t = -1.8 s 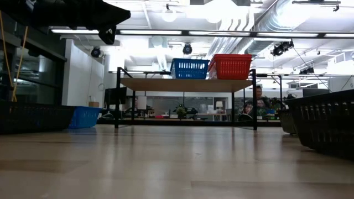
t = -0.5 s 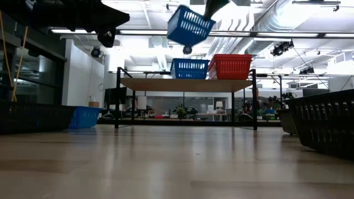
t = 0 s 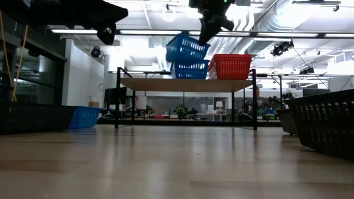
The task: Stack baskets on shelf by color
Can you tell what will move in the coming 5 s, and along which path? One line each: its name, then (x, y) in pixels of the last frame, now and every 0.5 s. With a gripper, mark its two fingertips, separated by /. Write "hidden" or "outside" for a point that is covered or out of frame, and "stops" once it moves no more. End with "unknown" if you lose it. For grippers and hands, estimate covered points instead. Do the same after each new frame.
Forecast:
blue plastic basket: (188, 49) (189, 53) (187, 52) (191, 57) (192, 59) (192, 62) (191, 66) (191, 66) stops
robot's left gripper: (126, 12)/(126, 12) (125, 10)/(125, 10) (126, 11)/(126, 11) (126, 11)/(126, 11) (126, 11)/(126, 11) (126, 12)/(126, 12) (126, 11)/(126, 11) (127, 13)/(127, 13) (144, 41)/(144, 41) (170, 68)/(170, 68) (174, 74)/(174, 74)
robot's right gripper: (200, 45)/(200, 45) (200, 49)/(200, 49) (199, 48)/(198, 47) (201, 48)/(200, 47) (201, 48)/(200, 44) (172, 34)/(172, 34) (169, 48)/(169, 48) (172, 38)/(172, 38) (193, 38)/(193, 38) (205, 15)/(205, 15) (205, 14)/(205, 14)

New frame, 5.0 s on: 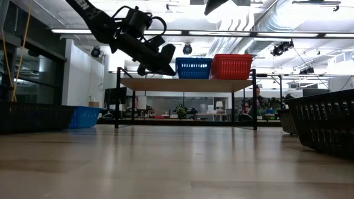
blue plastic basket: (79, 117) (79, 117) (79, 117) (79, 117) (79, 117) (79, 117) (78, 117) (81, 109) (99, 79) (121, 44) (145, 35)
robot's left gripper: (174, 74)/(174, 74) (159, 44)/(159, 44) (127, 41)/(127, 41) (95, 86)/(96, 85) (88, 101)/(95, 101) (87, 108)/(94, 108) (84, 117)/(90, 118) (87, 112)/(87, 112) (90, 78)/(90, 78) (116, 43)/(116, 43) (143, 50)/(143, 50)

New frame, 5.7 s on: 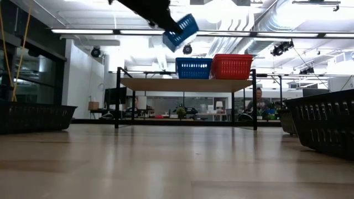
blue plastic basket: (180, 33) (182, 38) (184, 42) (187, 50) (190, 60) (191, 65) stops
robot's left gripper: (181, 30)/(181, 30) (188, 42)/(188, 42) (186, 46)/(186, 46) (185, 47)/(185, 47) (183, 43)/(184, 43) (164, 23)/(165, 20) (150, 12)/(148, 6) (143, 15)/(141, 8) (142, 15)/(139, 7) (143, 14)/(139, 6) (141, 31)/(140, 26)
robot's right gripper: outside outside outside outside outside (227, 1)/(227, 1) (232, 17)/(232, 17) (268, 5)/(268, 5) (292, 70)/(293, 70) (275, 110)/(291, 113) (275, 117)/(291, 120)

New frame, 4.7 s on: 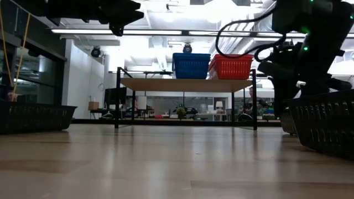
black plastic basket: (306, 122) (306, 122) (300, 122) (262, 56) (184, 16) (155, 28) (150, 51) (158, 64) (154, 65) (155, 68) (155, 68)
robot's left gripper: (143, 13)/(139, 6) (139, 44)/(138, 40) (132, 47)/(130, 41) (132, 44)/(130, 39) (130, 37)/(127, 30) (119, 39)/(119, 33) (118, 42)/(118, 36) stops
robot's right gripper: (276, 116)/(293, 119) (276, 117)/(289, 119) (281, 118)/(282, 118) (256, 62)/(256, 62) outside outside (146, 42)/(146, 42) (153, 57)/(153, 57) (150, 55)/(151, 55) (155, 27)/(158, 28) (219, 1)/(216, 18)

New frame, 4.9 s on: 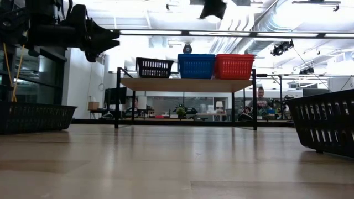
black plastic basket: (329, 124) (329, 124) (329, 124) (307, 118) (160, 2) (158, 23) (157, 37) (158, 40) (158, 53) (156, 65) (156, 65)
robot's right gripper: (200, 1)/(198, 16) (343, 68)/(325, 81) (343, 119)/(325, 120) (289, 93)/(288, 94) outside (167, 7)/(167, 7) (163, 25)/(163, 25) (163, 29)/(163, 29) (163, 30)/(163, 28) (162, 29)/(162, 27) (186, 25)/(181, 29)

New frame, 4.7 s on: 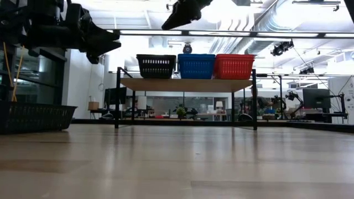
black plastic basket: (32, 118) (32, 118) (32, 118) (32, 118) (32, 118) (32, 118) (32, 118) (32, 118) (36, 114) (77, 82) (143, 30)
robot's left gripper: (120, 44)/(119, 37) (120, 45)/(118, 38) (120, 44)/(118, 38) (120, 42)/(117, 35) (98, 79)/(96, 77) (89, 81)/(84, 81) (75, 101)/(65, 102) (60, 116)/(49, 118) (60, 119)/(58, 120) (96, 60)/(96, 60) (147, 8)/(147, 8)
robot's right gripper: (164, 28)/(163, 27) (209, 32)/(202, 40) (235, 39)/(229, 44) (238, 25)/(235, 29) stops

